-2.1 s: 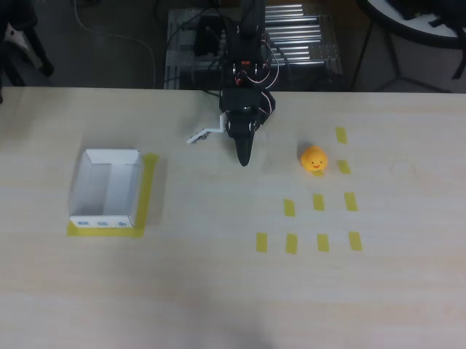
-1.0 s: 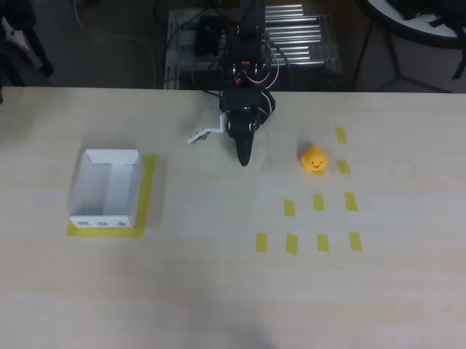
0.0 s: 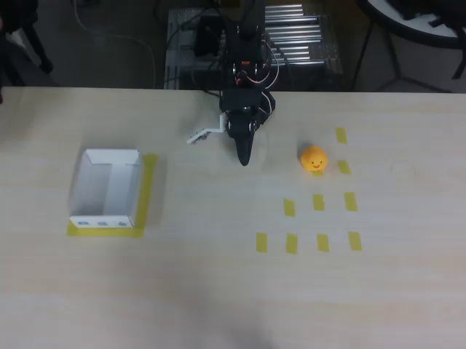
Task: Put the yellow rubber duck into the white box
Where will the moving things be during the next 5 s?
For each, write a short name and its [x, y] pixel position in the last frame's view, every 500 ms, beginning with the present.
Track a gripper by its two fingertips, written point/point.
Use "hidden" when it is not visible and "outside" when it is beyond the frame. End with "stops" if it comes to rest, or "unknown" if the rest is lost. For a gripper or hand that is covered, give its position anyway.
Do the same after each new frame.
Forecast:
gripper: [246, 166]/[246, 166] [246, 166]/[246, 166] [246, 166]/[246, 166] [246, 166]/[246, 166] [246, 166]/[246, 166] [246, 166]/[246, 166] [246, 166]/[246, 166] [246, 166]/[246, 166] [246, 167]/[246, 167] [245, 163]/[245, 163] [246, 143]/[246, 143]

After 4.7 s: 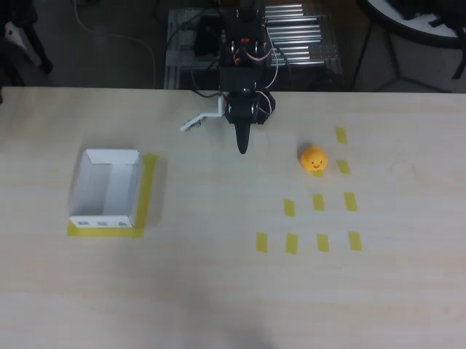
yellow rubber duck: [314, 159] [314, 159] [314, 159] [314, 159] [314, 159] [314, 159] [314, 159] hidden hidden hidden [193, 124]
gripper: [244, 155]/[244, 155] [249, 139]/[249, 139] [274, 135]/[287, 140] [287, 126]/[329, 138] [289, 138]/[330, 154] [291, 144]/[330, 162] [298, 151]/[337, 170] [305, 154]/[345, 172] [306, 158]/[325, 166] [304, 156]/[311, 160] [270, 157]/[273, 159]

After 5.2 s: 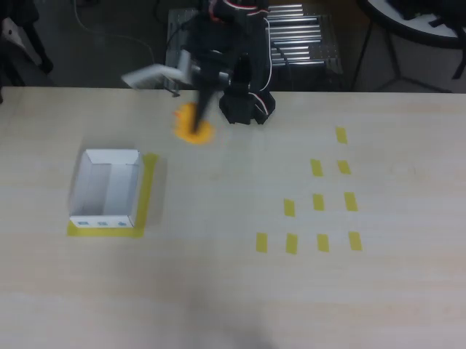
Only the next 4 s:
yellow rubber duck: [193, 124] [99, 121] [86, 155] [100, 177] [106, 180] [106, 188] [103, 198] stops
gripper: [196, 138]/[196, 138] [100, 129]/[96, 129] [88, 161]/[84, 162] [99, 182]/[96, 184] [111, 186]/[109, 189] [108, 186]/[102, 192] [104, 178]/[103, 178] [221, 160]/[221, 160] [243, 171]/[243, 172]

